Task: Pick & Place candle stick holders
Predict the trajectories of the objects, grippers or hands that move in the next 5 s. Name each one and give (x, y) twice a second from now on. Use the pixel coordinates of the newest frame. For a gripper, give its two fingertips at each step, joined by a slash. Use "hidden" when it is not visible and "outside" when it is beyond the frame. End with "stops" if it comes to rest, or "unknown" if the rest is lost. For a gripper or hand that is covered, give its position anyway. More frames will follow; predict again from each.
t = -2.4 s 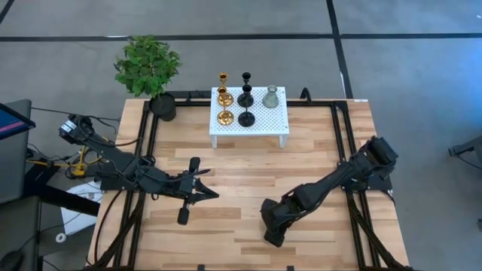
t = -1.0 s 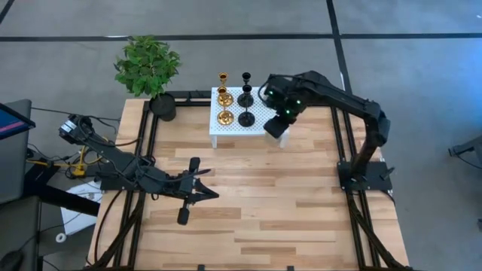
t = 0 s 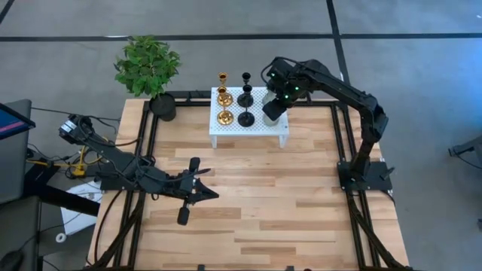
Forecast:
robot's left gripper: (213, 196)/(213, 196) (213, 196)/(213, 196) (213, 196)/(213, 196) (213, 196)/(213, 196) (208, 195)/(208, 195) (199, 200)/(199, 200) (198, 201)/(198, 202) (198, 201)/(198, 201) (194, 194)/(194, 194) (196, 186)/(196, 187) (196, 184)/(196, 184)
robot's right gripper: (275, 111)/(276, 110) (274, 111)/(276, 109) (274, 110)/(277, 107) (274, 98)/(277, 94) (276, 110)/(276, 109) (281, 136)/(281, 136) (269, 159)/(269, 159) (288, 154)/(288, 154) (306, 155)/(306, 155) (322, 156)/(322, 156) (334, 151)/(334, 151)

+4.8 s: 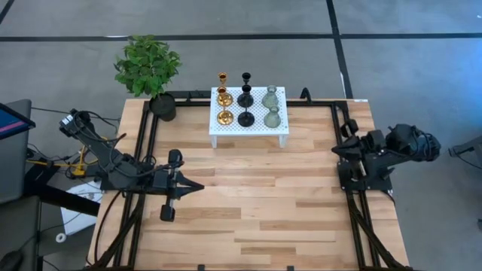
robot's left gripper: (196, 185)/(196, 185) (196, 182)/(196, 182) (196, 181)/(196, 182) (196, 179)/(196, 179) (196, 179)/(196, 179) (192, 155)/(192, 155) (199, 134)/(199, 135) (169, 121)/(169, 121) (138, 117)/(138, 117) (121, 117)/(121, 117) (121, 121)/(121, 121)
robot's right gripper: (332, 150)/(332, 150) (331, 154)/(331, 154) (311, 170)/(311, 170) (308, 182)/(308, 182) stops

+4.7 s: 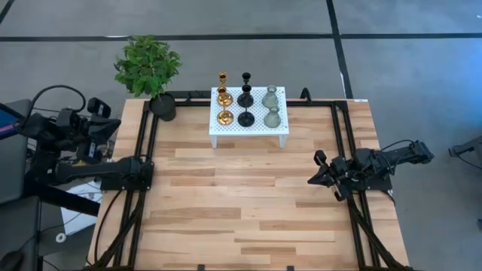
robot's left gripper: (116, 119)/(116, 119) (133, 125)/(133, 125) (180, 143)/(180, 143) (189, 150)/(189, 150) (195, 159)/(195, 160) (197, 162)/(197, 162) (198, 164)/(198, 164) (194, 156)/(194, 157) stops

